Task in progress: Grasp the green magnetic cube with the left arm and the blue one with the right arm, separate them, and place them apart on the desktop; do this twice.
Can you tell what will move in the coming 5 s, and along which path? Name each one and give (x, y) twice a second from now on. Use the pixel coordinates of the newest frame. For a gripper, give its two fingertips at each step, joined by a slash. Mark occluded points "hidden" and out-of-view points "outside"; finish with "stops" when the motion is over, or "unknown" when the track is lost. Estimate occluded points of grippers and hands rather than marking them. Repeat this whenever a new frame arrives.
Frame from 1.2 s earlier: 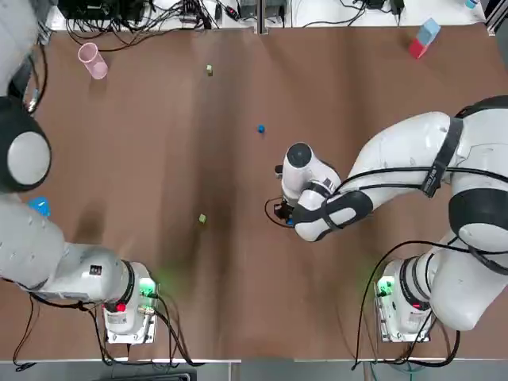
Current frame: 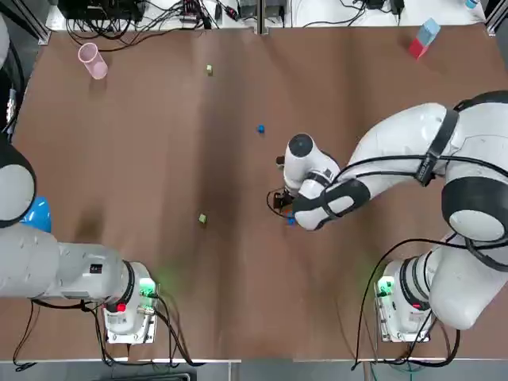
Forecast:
right gripper: (280, 210)/(304, 213) (271, 169)/(295, 171) (262, 127)/(286, 130) (254, 107)/(278, 110) (250, 115)/(273, 117) (250, 122)/(272, 124) (252, 128)/(270, 130) (256, 126)/(265, 128) (264, 103)/(273, 105) (272, 81)/(280, 83) (277, 70)/(285, 73)

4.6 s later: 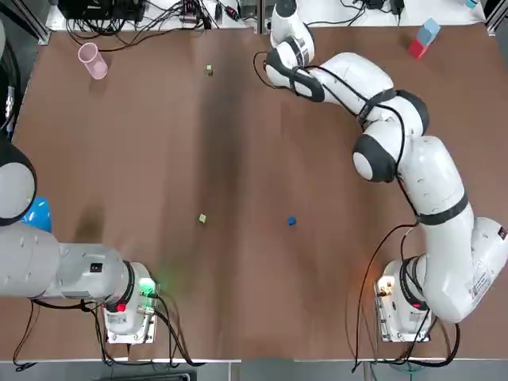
right gripper: (273, 76)/(282, 79) (278, 68)/(286, 71) (279, 72)/(288, 75) (278, 71)/(292, 76) (277, 56)/(297, 63) (305, 19)/(329, 21) outside outside (403, 32)/(432, 30) stops

